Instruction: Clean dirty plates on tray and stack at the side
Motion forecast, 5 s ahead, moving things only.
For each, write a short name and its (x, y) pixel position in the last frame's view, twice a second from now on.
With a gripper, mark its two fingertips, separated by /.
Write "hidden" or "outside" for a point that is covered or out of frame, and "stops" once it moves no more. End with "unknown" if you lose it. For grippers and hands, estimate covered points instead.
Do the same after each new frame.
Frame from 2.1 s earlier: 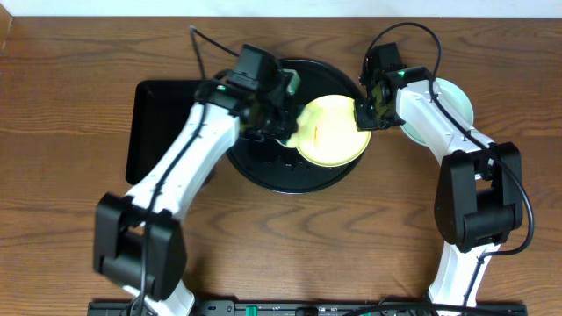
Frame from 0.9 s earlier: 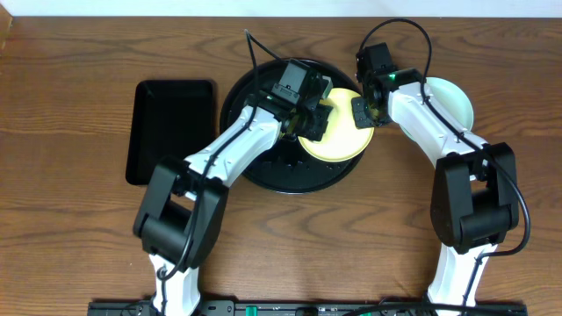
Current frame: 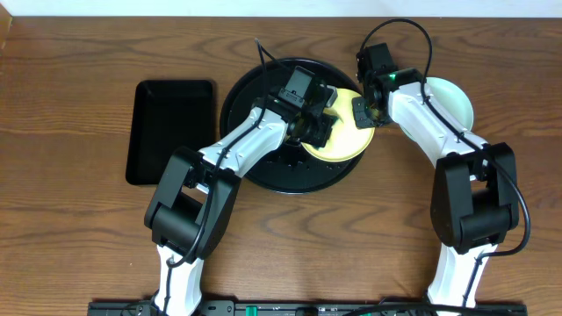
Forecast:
yellow plate: (336, 125) (337, 125) (337, 126) (338, 125) (340, 125) (339, 125) (339, 125) (339, 124) (339, 124) (336, 125) (328, 110)
yellow and green sponge: (324, 126) (327, 128) (328, 129) (330, 129) (332, 128) (330, 125) (330, 122) (328, 115) (323, 105) (320, 44) (198, 95)
robot's left gripper: (327, 133)/(329, 134) (330, 132)/(332, 132) (330, 136)/(332, 137) (332, 135)/(334, 135) (332, 132)/(334, 132) (329, 126)/(331, 126) (329, 122)/(331, 123) (328, 112)/(330, 113) (326, 96)/(328, 97) (310, 42)/(312, 43) (190, 100)/(192, 99)
robot's right gripper: (373, 117)/(373, 117) (373, 117)/(373, 117) (373, 118)/(373, 118) (375, 118)/(375, 118) (375, 118)/(375, 118) (375, 118)/(375, 118) (375, 118)/(375, 118) (375, 118)/(375, 118) (374, 118)/(374, 118) (373, 117)/(373, 117) (357, 88)/(357, 88)

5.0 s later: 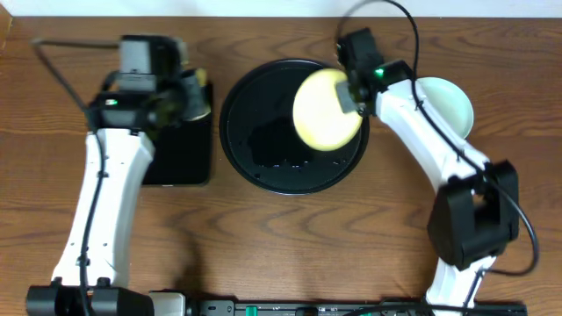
yellow plate: (328, 110) (314, 77) (300, 44) (324, 55) (372, 75) (431, 97) (441, 107) (436, 111) stops
yellow and green sponge: (198, 95) (188, 110) (177, 126) (180, 129) (183, 132) (180, 131) (179, 130) (177, 131) (178, 139) stops
robot's left gripper: (190, 100)/(192, 99) (171, 123)/(173, 123) (176, 127)/(178, 126) (179, 127)/(181, 126) (182, 133)/(184, 133) (180, 132)/(183, 132) (175, 131)/(180, 130) (171, 132)/(184, 130) (164, 133)/(190, 128) (161, 134)/(193, 129) (160, 134)/(195, 128)
robot's right gripper: (357, 88)/(357, 88) (316, 52)/(316, 52) (327, 47)/(327, 47) (344, 57)/(344, 57) (424, 76)/(424, 76) (488, 101)/(488, 101) (476, 103)/(490, 108) (414, 93)/(426, 96) (365, 100)/(386, 99) (351, 103)/(388, 100) (351, 103)/(388, 100)

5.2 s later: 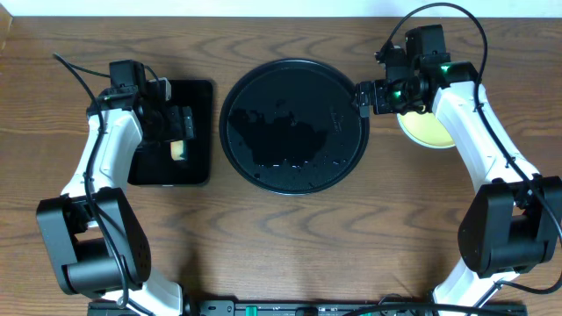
robot's left gripper: (160, 134)/(195, 128) (160, 134)/(195, 128) (159, 134)/(195, 129) (159, 134)/(195, 129) (159, 134)/(195, 129) (159, 134)/(195, 129) (159, 134)/(195, 129) (159, 134)/(195, 129) (138, 113)/(179, 108) (115, 152)/(168, 150) (142, 176)/(190, 178)
robot's right gripper: (351, 103)/(388, 100) (405, 70)/(462, 53) (496, 152)/outside (438, 174)/(509, 165) (406, 178)/(460, 165) (395, 188)/(443, 173) stops

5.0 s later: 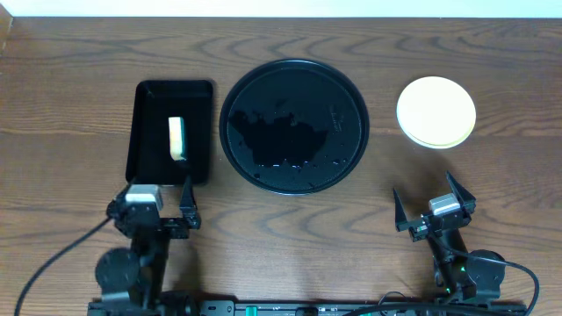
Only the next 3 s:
robot's left gripper: (142, 176)/(190, 178) (148, 162)/(199, 170) (167, 176)/(210, 181) (157, 181)/(199, 179) stops

